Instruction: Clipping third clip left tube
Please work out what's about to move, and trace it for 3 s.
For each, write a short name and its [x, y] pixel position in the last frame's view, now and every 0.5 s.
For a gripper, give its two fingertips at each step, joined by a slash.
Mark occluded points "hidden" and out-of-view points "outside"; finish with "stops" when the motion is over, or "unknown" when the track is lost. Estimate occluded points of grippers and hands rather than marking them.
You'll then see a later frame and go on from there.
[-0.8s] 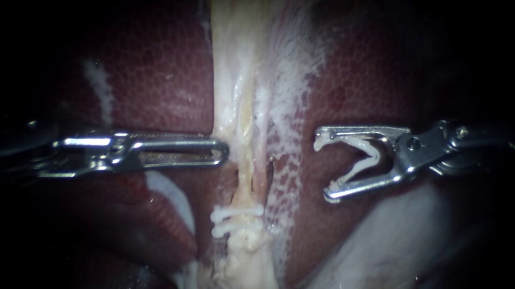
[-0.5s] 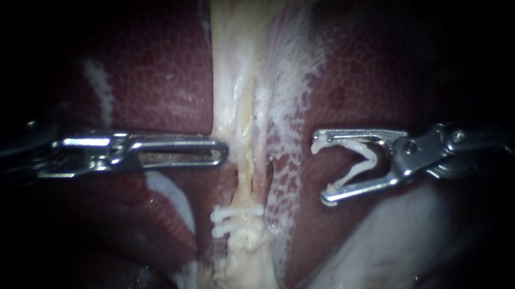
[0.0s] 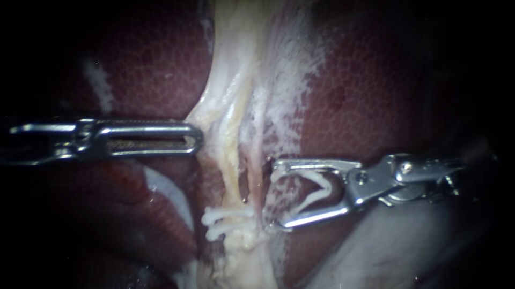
white surgical clip: [303, 190] [269, 195] [244, 202] [225, 214] [219, 204] [216, 187] [216, 176]
yellowish tissue tube: [230, 163] [222, 164] [217, 164] [215, 165] [217, 163] stops
left gripper: [200, 136]/[200, 142] [191, 142]/[192, 147] [188, 144]/[189, 149] stops
right gripper: [274, 165]/[271, 227] [242, 171]/[242, 229] [216, 178]/[218, 235] [196, 190]/[203, 250] [188, 182]/[199, 241] [184, 168]/[195, 223] [185, 170]/[189, 192]

